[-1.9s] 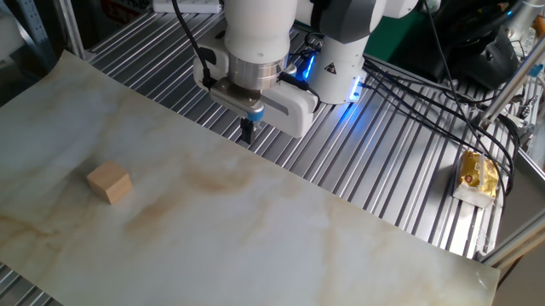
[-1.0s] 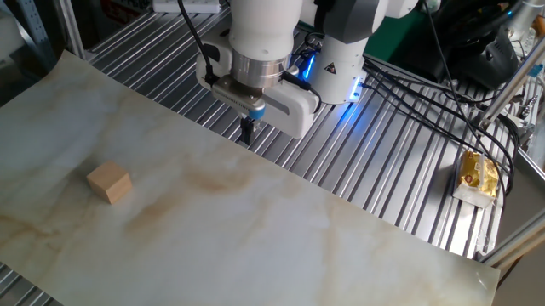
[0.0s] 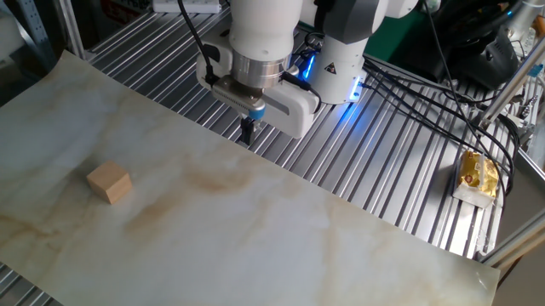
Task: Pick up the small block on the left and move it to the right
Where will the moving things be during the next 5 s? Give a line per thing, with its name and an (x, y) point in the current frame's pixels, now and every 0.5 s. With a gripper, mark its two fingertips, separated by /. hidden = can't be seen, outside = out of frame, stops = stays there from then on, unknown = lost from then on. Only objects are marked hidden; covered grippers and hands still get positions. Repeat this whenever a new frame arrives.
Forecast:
gripper: (247, 142)/(247, 142) (247, 142)/(247, 142) (247, 142)/(247, 142) (249, 143)/(249, 143) (247, 145)/(247, 145) (241, 146)/(241, 146) (236, 150)/(236, 150) (226, 152)/(226, 152) (215, 152)/(215, 152) (205, 152)/(205, 152) (204, 154)/(204, 154)

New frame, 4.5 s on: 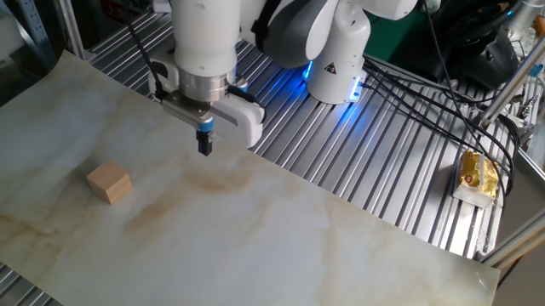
gripper: (205, 152)/(205, 152) (204, 154)/(204, 154) (199, 154)/(199, 154) (199, 154)/(199, 154) (201, 154)/(201, 154) (201, 154)/(201, 154) (201, 154)/(201, 154) (201, 154)/(201, 154) (200, 154)/(200, 154) (197, 154)/(197, 154) (185, 154)/(185, 154)

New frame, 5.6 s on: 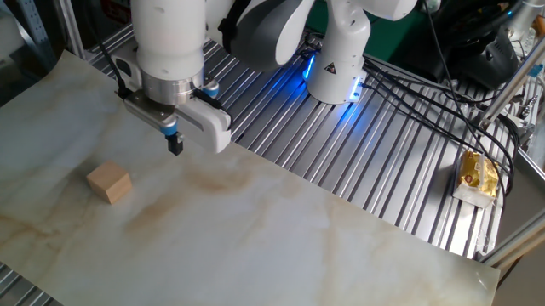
gripper: (177, 152)/(177, 152) (172, 149)/(172, 149) (162, 145)/(162, 145) (162, 145)/(162, 145) (162, 148)/(162, 148) stops

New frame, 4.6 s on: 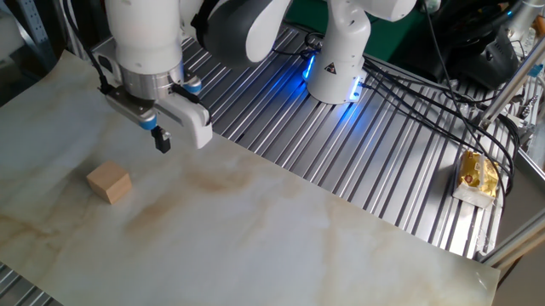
gripper: (163, 150)/(163, 150) (157, 151)/(157, 151) (150, 154)/(150, 154) (138, 154)/(138, 154) (128, 153)/(128, 153) (123, 153)/(123, 153) (117, 151)/(117, 151) (112, 151)/(112, 151) (105, 150)/(105, 150) stops

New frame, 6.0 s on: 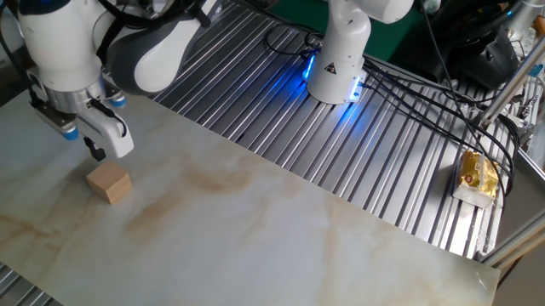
gripper: (100, 158)/(100, 158) (101, 161)/(101, 161) (102, 165)/(102, 165) (102, 167)/(102, 167) (100, 171)/(100, 171) stops

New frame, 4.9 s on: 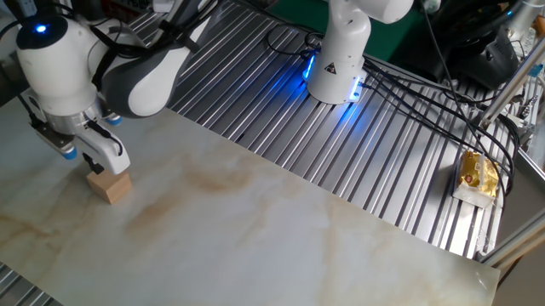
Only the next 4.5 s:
gripper: (99, 171)/(99, 171) (99, 173)/(99, 173) (97, 174)/(97, 174) (97, 174)/(97, 174) (97, 174)/(97, 175) (97, 174)/(97, 175) (97, 174)/(97, 175) (83, 165)/(112, 184) (93, 162)/(118, 183) (95, 163)/(120, 184)

